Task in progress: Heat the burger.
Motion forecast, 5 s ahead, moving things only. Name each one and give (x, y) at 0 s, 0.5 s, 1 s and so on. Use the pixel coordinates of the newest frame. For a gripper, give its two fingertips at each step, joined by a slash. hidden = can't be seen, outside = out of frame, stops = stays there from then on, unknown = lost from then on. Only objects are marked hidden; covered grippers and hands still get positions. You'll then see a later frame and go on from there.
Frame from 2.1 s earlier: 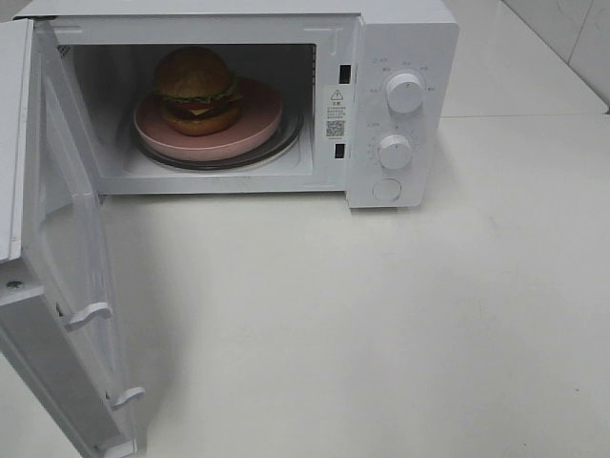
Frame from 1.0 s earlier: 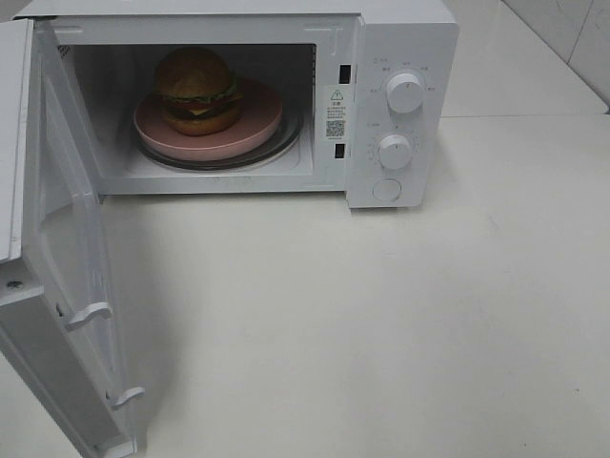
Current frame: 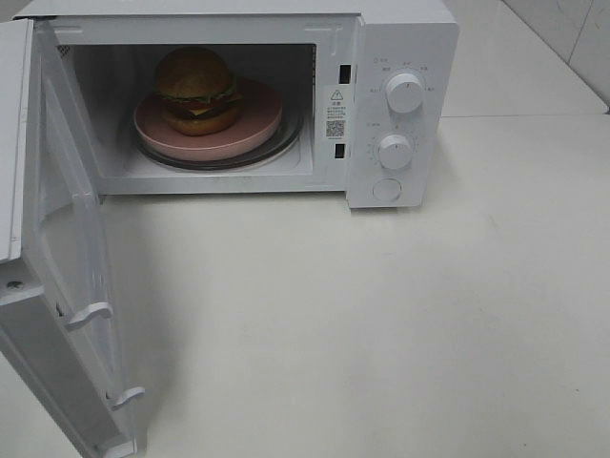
white microwave door: (63, 239) (63, 239) (63, 239) (63, 239) (63, 239) (63, 239) (91, 224) (137, 199) (182, 149) (195, 120) (195, 115)
left gripper: outside outside outside outside outside outside outside (76, 151)/(5, 155) (133, 122)/(57, 121) (217, 98)/(150, 92) (283, 90)/(223, 79)

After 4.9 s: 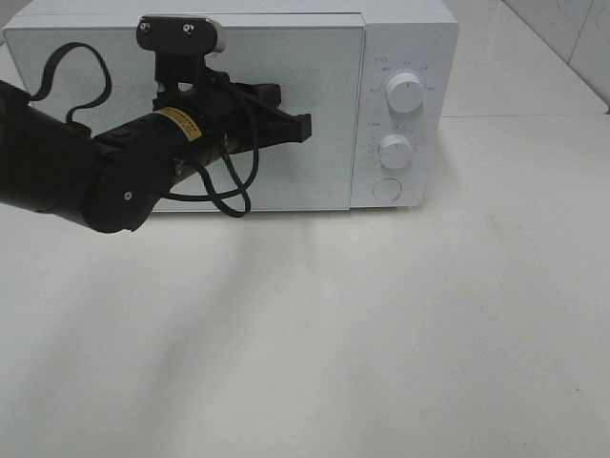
left gripper: (277, 91)/(217, 80) (306, 90)/(248, 74) (345, 150)/(284, 122) (296, 230)/(221, 190) (167, 205)/(94, 171) (63, 145)/(0, 124) outside outside outside outside outside

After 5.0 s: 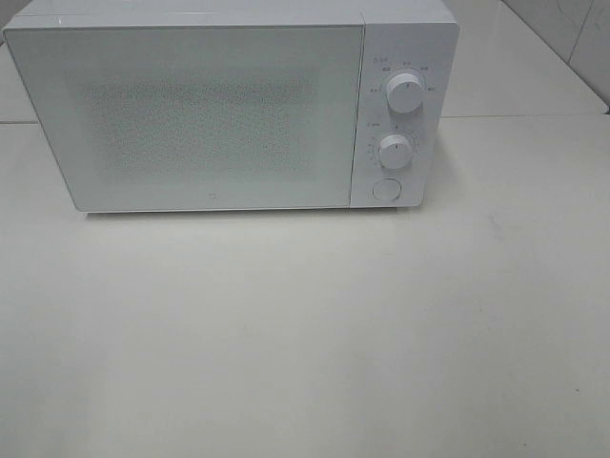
right gripper: outside outside outside outside outside outside (556, 84)/(608, 84) (537, 92)/(608, 98) (480, 117)/(557, 125) (416, 147)/(490, 155) (372, 151)/(444, 155)

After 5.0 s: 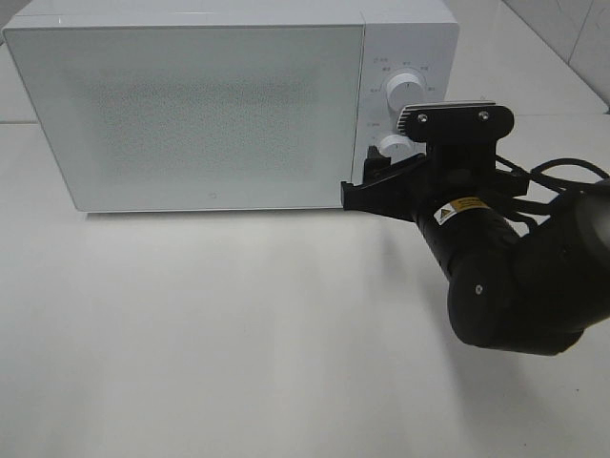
right gripper: (372, 151)/(444, 155) (367, 142)/(436, 147) (362, 137)/(428, 142) (359, 145)/(425, 149) (374, 148)/(414, 151) (377, 147)/(412, 152) (382, 144)/(407, 156) (389, 139)/(398, 163) (395, 135)/(392, 169) (395, 135)/(393, 172) (393, 138)/(395, 178)

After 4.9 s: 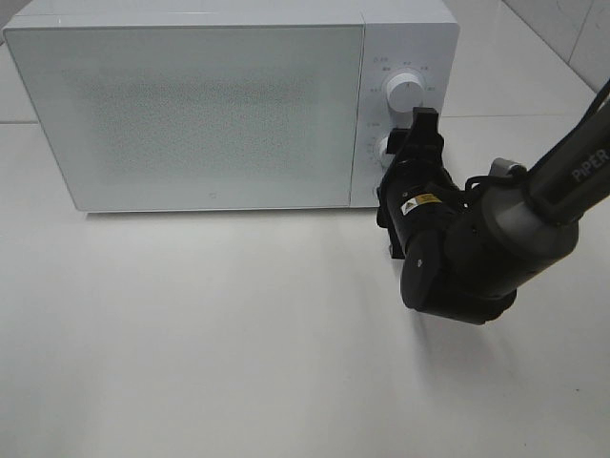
right gripper: (396, 135)/(394, 176) (383, 151)/(399, 189) (396, 172)/(431, 206) (449, 202)/(501, 228) (501, 232)/(572, 249) outside outside outside outside outside outside

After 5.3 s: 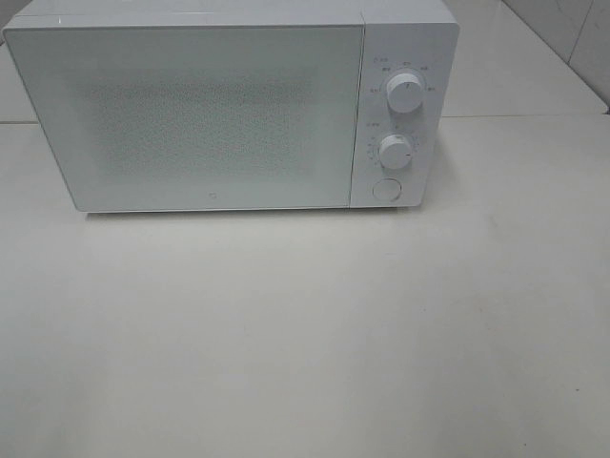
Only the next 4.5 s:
right gripper: outside outside (568, 83)/(608, 86) (538, 96)/(608, 100) (498, 134)/(576, 137) (447, 147)/(525, 151) (423, 158)/(499, 163) (418, 166)/(489, 179) (434, 159)/(469, 197) (454, 155)/(437, 216)

